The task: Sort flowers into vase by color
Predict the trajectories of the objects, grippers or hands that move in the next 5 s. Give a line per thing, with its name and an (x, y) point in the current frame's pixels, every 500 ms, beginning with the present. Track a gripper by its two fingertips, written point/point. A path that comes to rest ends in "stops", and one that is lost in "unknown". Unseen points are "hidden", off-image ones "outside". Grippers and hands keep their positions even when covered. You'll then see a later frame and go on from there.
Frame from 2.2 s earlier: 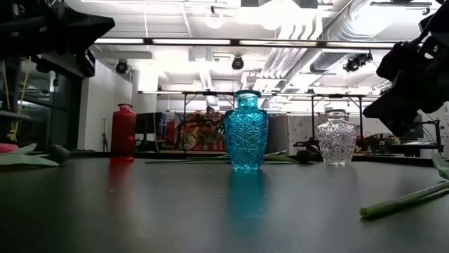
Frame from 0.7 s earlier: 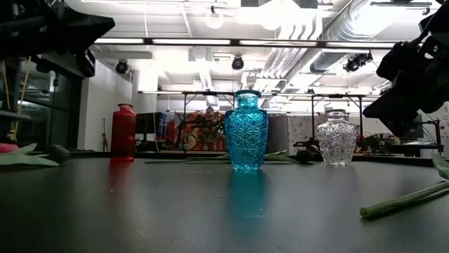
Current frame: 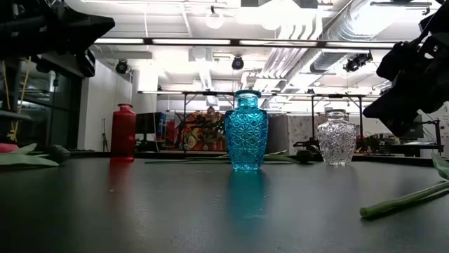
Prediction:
dark blue tulip: hidden hidden hidden hidden hidden hidden hidden (429, 139) hidden hidden (245, 45)
dark red tulip: (422, 190) (422, 190) (422, 190) (422, 190) (422, 190) (422, 190) (420, 188) (416, 184) (410, 183) stops
right gripper: (363, 112)/(366, 117) (363, 112)/(366, 117) (354, 64)/(360, 67) outside outside outside outside outside outside outside (241, 24)/(244, 28)

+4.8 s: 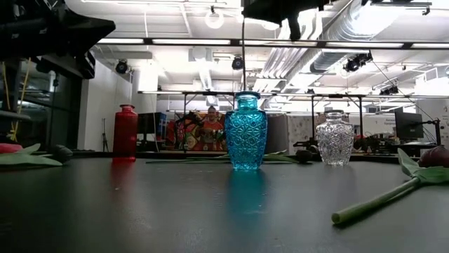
dark blue tulip: (243, 41) (246, 51) (257, 62) (266, 67) (265, 70) (265, 71) (265, 71) (255, 77) (235, 67) (240, 77) (238, 76)
right gripper: (242, 13)/(244, 16) (241, 42)/(244, 46) (269, 28)/(285, 71) (335, 42)/(362, 81) (375, 13)/(415, 42) (380, 15)/(438, 42) (381, 95)/(429, 110) (311, 122)/(339, 135) (279, 119)/(296, 134) (261, 119)/(276, 134) (258, 142)/(276, 152)

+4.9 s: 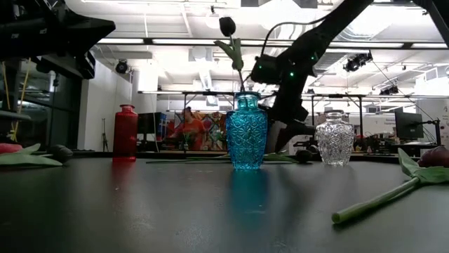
dark blue tulip: (271, 157) (271, 155) (271, 153) (271, 150) (288, 91) (297, 43) (277, 42) (258, 40) (242, 42) (244, 60) (243, 69)
right gripper: (257, 142)/(276, 152) (264, 144)/(279, 151) (272, 146)/(281, 150) (280, 148)/(284, 150) (291, 89)/(295, 91) (296, 39)/(299, 42) (273, 27)/(276, 31) (250, 16)/(253, 19) (233, 7)/(238, 12) (236, 10)/(250, 24) (282, 15)/(293, 39)

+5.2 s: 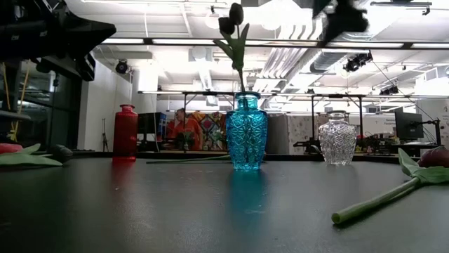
dark blue tulip: (32, 157) (32, 157) (32, 157) (32, 157) (32, 157) (32, 157) (32, 157) (53, 140) hidden hidden (255, 40)
left gripper: (116, 31)/(114, 25) (116, 27)/(114, 22) outside outside outside (1, 153)/(0, 153) (8, 169)/(0, 169) (24, 145)/(15, 147) outside outside (260, 9)/(259, 5)
right gripper: (312, 17)/(318, 46) (302, 1)/(305, 20) (286, 0)/(288, 7) (294, 3)/(297, 39) (291, 18)/(303, 51) (288, 22)/(301, 52) (288, 22)/(300, 53) (289, 16)/(300, 47) outside outside outside

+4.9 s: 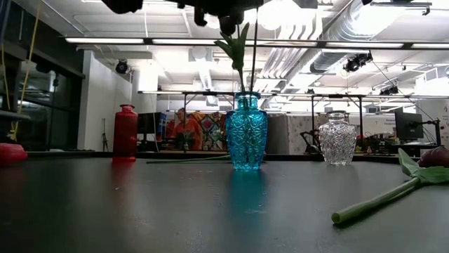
dark blue tulip: (255, 39) (254, 47) (243, 57) (240, 60) stops
dark red tulip: (410, 183) (410, 183) (410, 183) (410, 183) (410, 183) (410, 183) (411, 184) (423, 190) (409, 170) (372, 75) (349, 40)
left gripper: (261, 4)/(260, 0) (258, 32)/(257, 27) (235, 26)/(243, 8) outside (156, 38)/(167, 22) (160, 42)/(167, 24) (165, 35)/(169, 14) (170, 15)/(171, 1) outside (180, 18)/(184, 0) (176, 41)/(184, 19)
right gripper: outside outside outside (309, 0)/(312, 8) outside (389, 167)/(448, 162) (400, 171)/(448, 169) (423, 179)/(448, 179) (415, 173)/(423, 173) (359, 71)/(365, 72) (340, 25)/(344, 26)

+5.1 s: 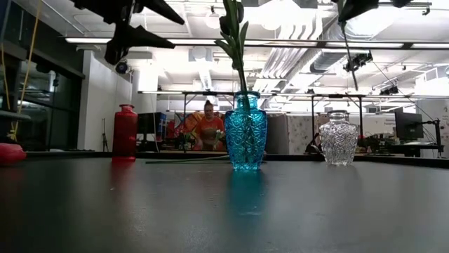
dark red tulip: (346, 37) (336, 45) (327, 54) (324, 66) (329, 83) (334, 96) (336, 96) stops
left gripper: (175, 46)/(184, 23) outside outside outside outside outside outside outside (150, 9)/(152, 0) stops
right gripper: (338, 20)/(342, 21) (329, 30)/(333, 31) (320, 40)/(325, 41) (315, 52)/(322, 54) (317, 68)/(329, 70) (315, 85)/(330, 87) (291, 100)/(304, 107) (268, 115)/(279, 128) (250, 132)/(259, 147) (251, 153)/(260, 158) (253, 156)/(257, 158)

